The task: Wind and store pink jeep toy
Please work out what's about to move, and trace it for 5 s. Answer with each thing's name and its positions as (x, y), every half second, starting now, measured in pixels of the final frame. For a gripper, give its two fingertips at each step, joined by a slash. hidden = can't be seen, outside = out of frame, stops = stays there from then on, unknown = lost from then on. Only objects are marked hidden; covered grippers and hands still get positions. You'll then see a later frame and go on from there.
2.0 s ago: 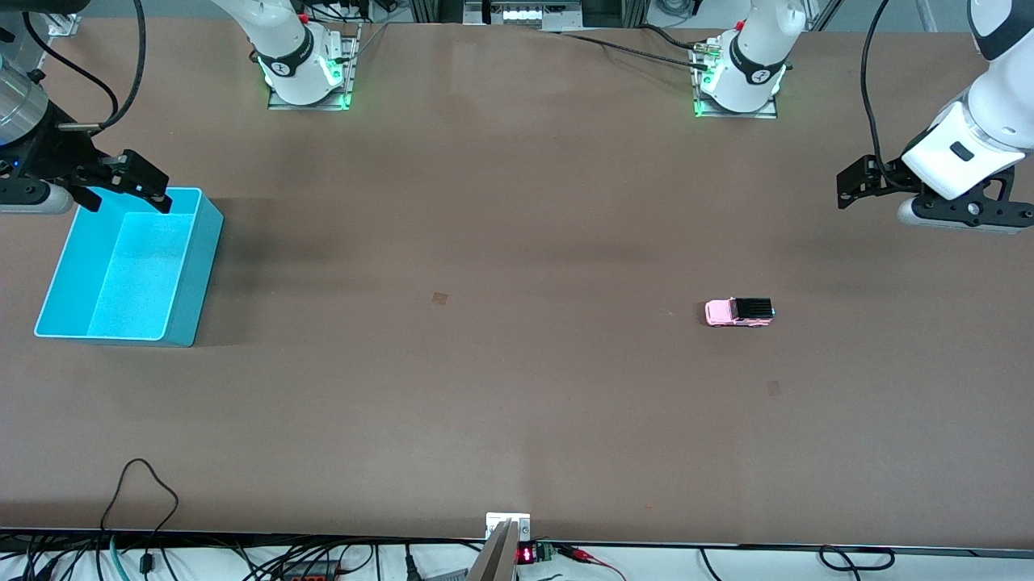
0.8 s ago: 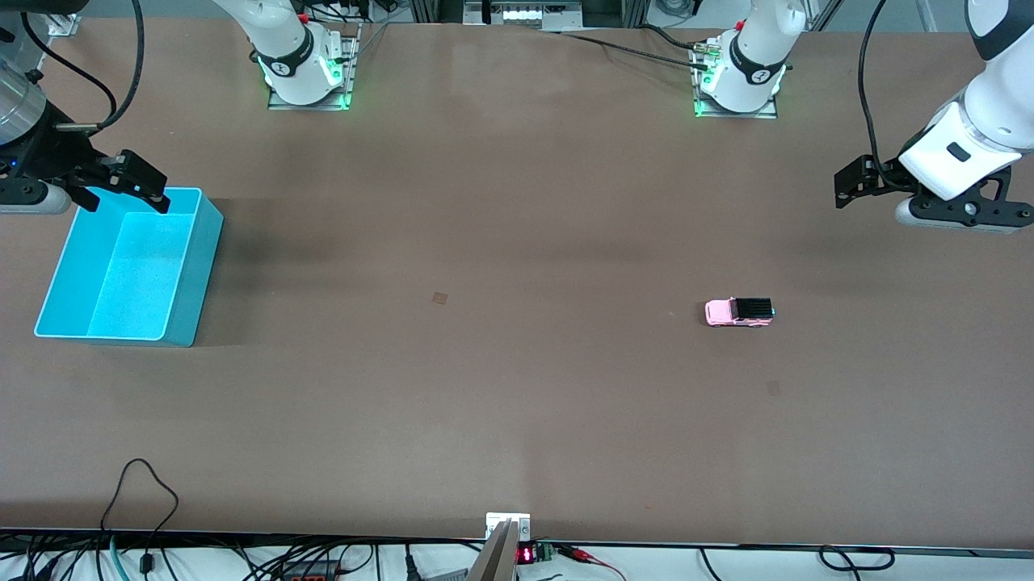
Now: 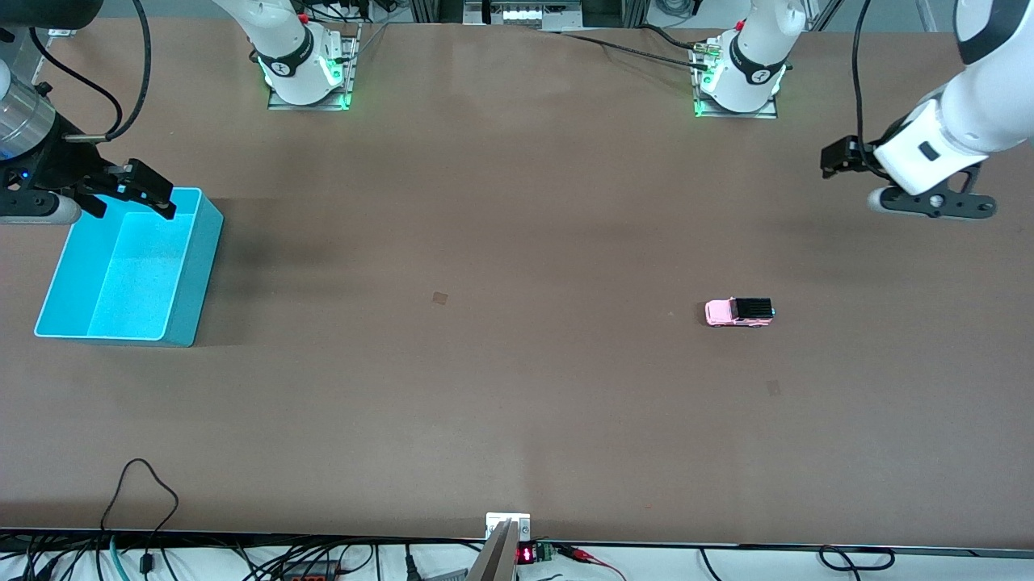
pink toy jeep: (740, 311) (740, 311) (740, 311) (740, 311) (740, 311) (740, 311) (740, 310) (761, 313) (824, 318) (845, 319) (822, 318)
robot's left gripper: (828, 172)/(890, 178) (812, 157)/(865, 178) (807, 218)/(836, 260) (773, 268)/(786, 312) (745, 283)/(750, 325) (739, 294)/(743, 327) (742, 299)/(743, 321) (758, 301)/(759, 323) (828, 306)/(830, 328) (849, 308)/(851, 330) (846, 301)/(847, 342)

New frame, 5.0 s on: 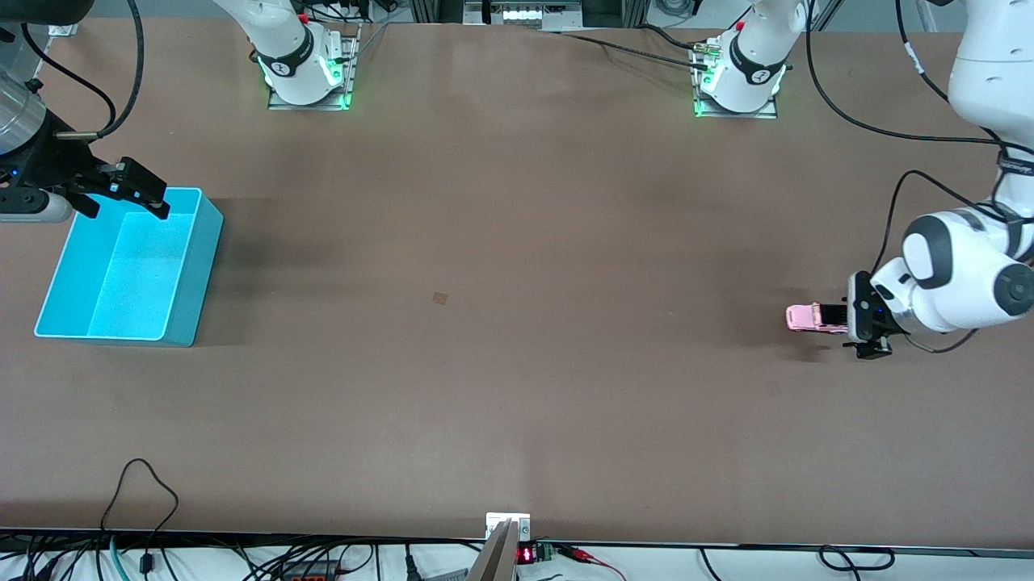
pink toy jeep: (821, 318) (770, 315) (691, 310) (609, 304) (508, 295) (415, 287) (340, 280) (286, 274) (254, 271) stops
robot's left gripper: (847, 301)/(848, 343) (859, 284)/(866, 330) (839, 257)/(859, 305) (839, 228)/(887, 266) (858, 217)/(926, 228) (854, 214)/(920, 221) (850, 209)/(915, 217) stops
robot's right gripper: (100, 214)/(164, 214) (100, 214)/(164, 214) (100, 214)/(164, 214) (100, 214)/(164, 215) (100, 214)/(164, 215) (100, 214)/(164, 215) (109, 216)/(172, 215) (148, 236)/(205, 221) (192, 256)/(234, 225) (222, 284)/(246, 244) (237, 294)/(251, 254)

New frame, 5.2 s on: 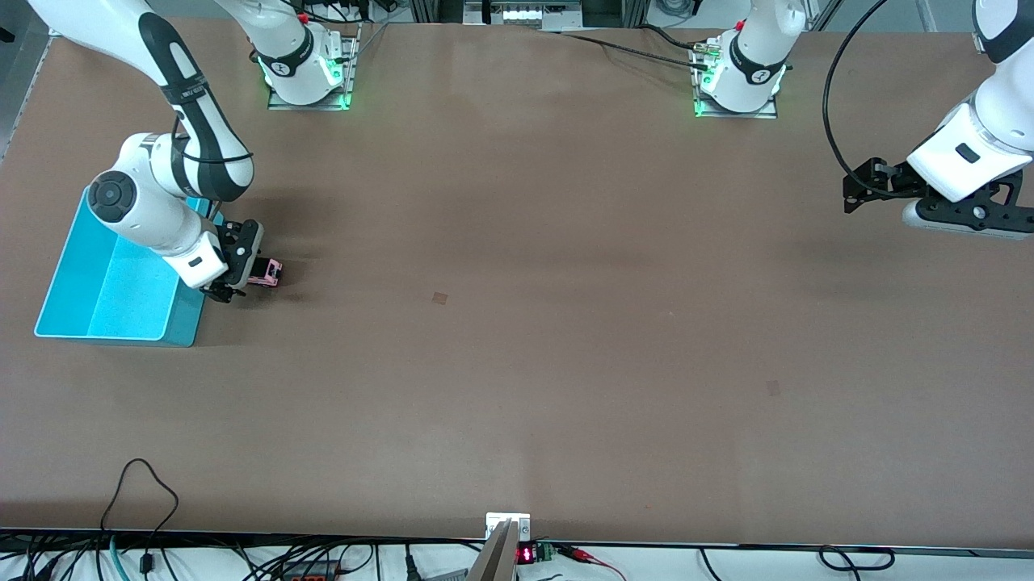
pink toy jeep: (252, 271) (252, 271) (252, 270) (244, 269) (225, 258) (182, 249) (139, 247) (147, 255) (160, 253) stops
robot's right gripper: (241, 293)/(254, 254) (240, 287)/(252, 254) (244, 282)/(251, 262) (235, 275)/(251, 257) (212, 256)/(237, 248) (156, 247)/(182, 247) (118, 248)/(143, 249) (136, 256)/(159, 257) (148, 253)/(170, 255) (131, 256)/(170, 257) (102, 255)/(152, 251)

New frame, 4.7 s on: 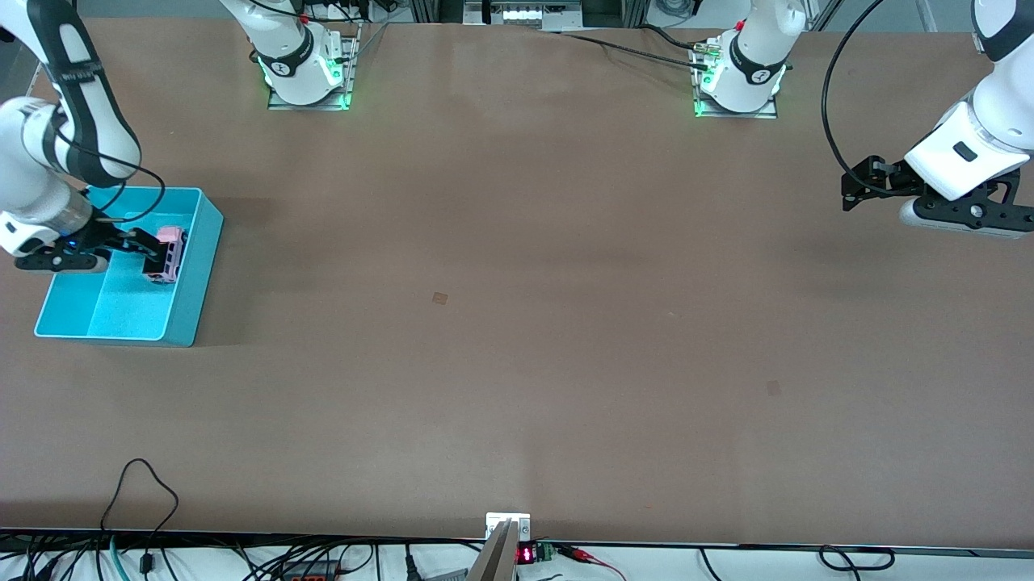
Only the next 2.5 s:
robot's right gripper: (110, 258)/(156, 257) (108, 254)/(161, 247) (111, 261)/(170, 252) (113, 246)/(175, 243) (87, 217)/(153, 218) (89, 208)/(155, 209)

